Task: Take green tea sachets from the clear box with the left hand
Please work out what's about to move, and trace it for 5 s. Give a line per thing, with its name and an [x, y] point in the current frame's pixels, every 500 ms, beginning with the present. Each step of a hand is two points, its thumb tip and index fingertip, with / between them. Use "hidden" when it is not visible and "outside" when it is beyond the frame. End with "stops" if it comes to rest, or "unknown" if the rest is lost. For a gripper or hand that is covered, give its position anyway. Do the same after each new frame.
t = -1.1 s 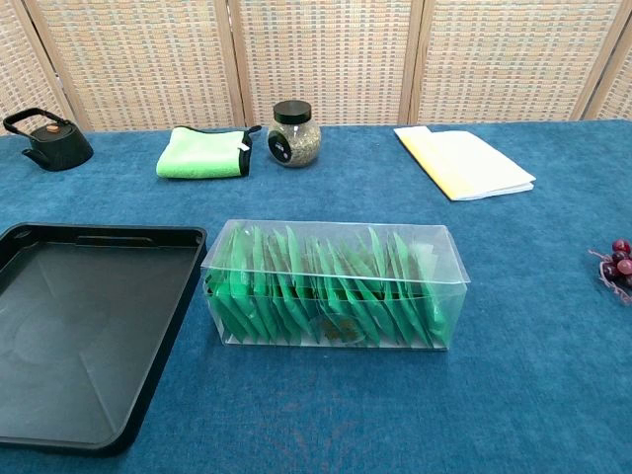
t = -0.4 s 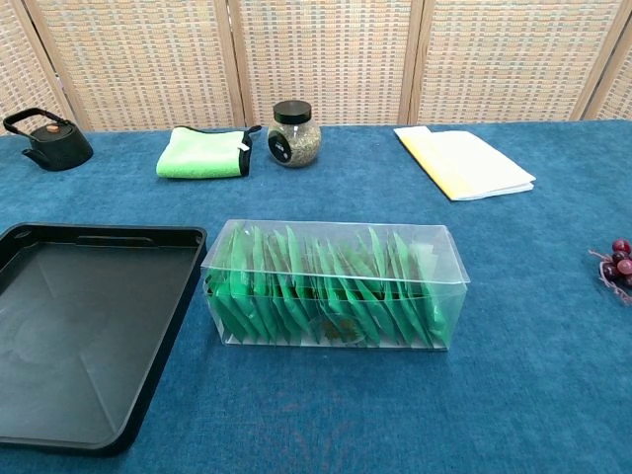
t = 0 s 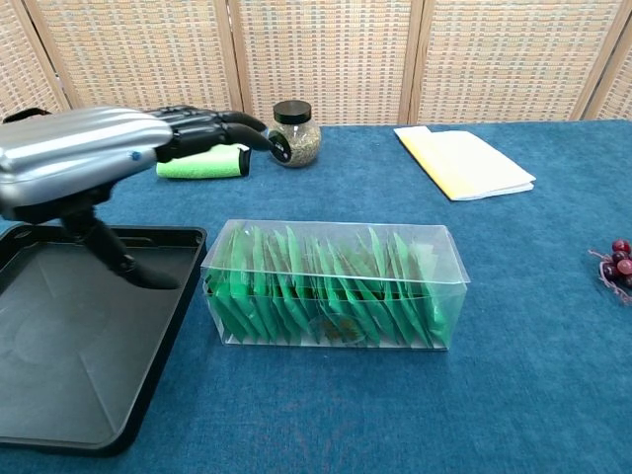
clear plastic box lid: [336, 251] [336, 251] [336, 251] [336, 221] [336, 185] [337, 190] stops
left robot hand: [177, 283]/[283, 154] [235, 288]/[315, 194] [258, 292]/[328, 209] [271, 230]/[320, 176] [282, 155]/[310, 129] [263, 156]/[289, 134] [259, 187]/[301, 138] [286, 232]/[327, 207] [344, 254]/[381, 232] [356, 269]/[387, 250] [359, 274]/[378, 261]

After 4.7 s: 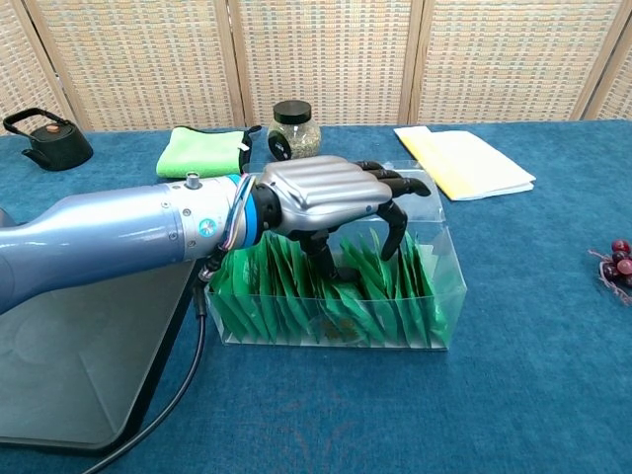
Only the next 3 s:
green tea sachets: [372, 286] [370, 285] [371, 275] [369, 249] [337, 169] [220, 146] [89, 202]
left robot hand: [357, 275]/[384, 259] [360, 274]/[374, 263] [366, 254]/[375, 250] [367, 218]/[376, 213] [327, 131]/[338, 120] [203, 107]/[214, 96] [81, 164]/[92, 158]

